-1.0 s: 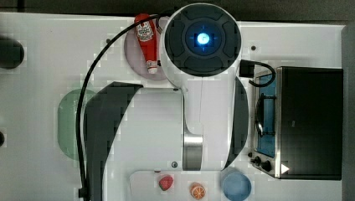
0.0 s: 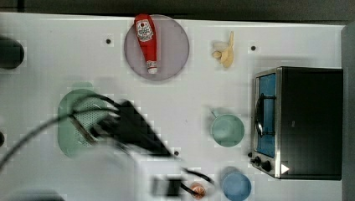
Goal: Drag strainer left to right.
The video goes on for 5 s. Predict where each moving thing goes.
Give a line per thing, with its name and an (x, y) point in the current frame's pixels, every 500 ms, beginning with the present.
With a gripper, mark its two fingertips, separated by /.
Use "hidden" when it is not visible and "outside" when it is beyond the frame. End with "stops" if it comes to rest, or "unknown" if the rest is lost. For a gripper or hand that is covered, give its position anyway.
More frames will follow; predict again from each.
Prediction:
green oval strainer: (84, 125) (84, 125) (84, 125) (87, 123) (90, 121) (93, 119) (91, 119) (98, 120) (119, 119) (137, 117) (150, 115)
gripper: (146, 163)/(118, 128) (80, 149)/(66, 120) (61, 145)/(53, 119) (79, 139)/(76, 115) (103, 125)/(104, 103) (105, 126)/(106, 104) (103, 131)/(103, 109) (116, 128)/(116, 106) (137, 127)/(138, 105) (155, 127)/(156, 105) (168, 123)/(168, 101)

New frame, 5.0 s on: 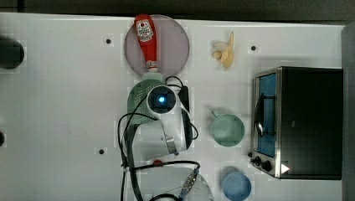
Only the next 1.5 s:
green oval strainer: (151, 115) (166, 116) (182, 117) (190, 118)
gripper: (169, 123)/(169, 101) (189, 124)/(188, 102) (201, 127)/(202, 105) (208, 128)/(206, 106)

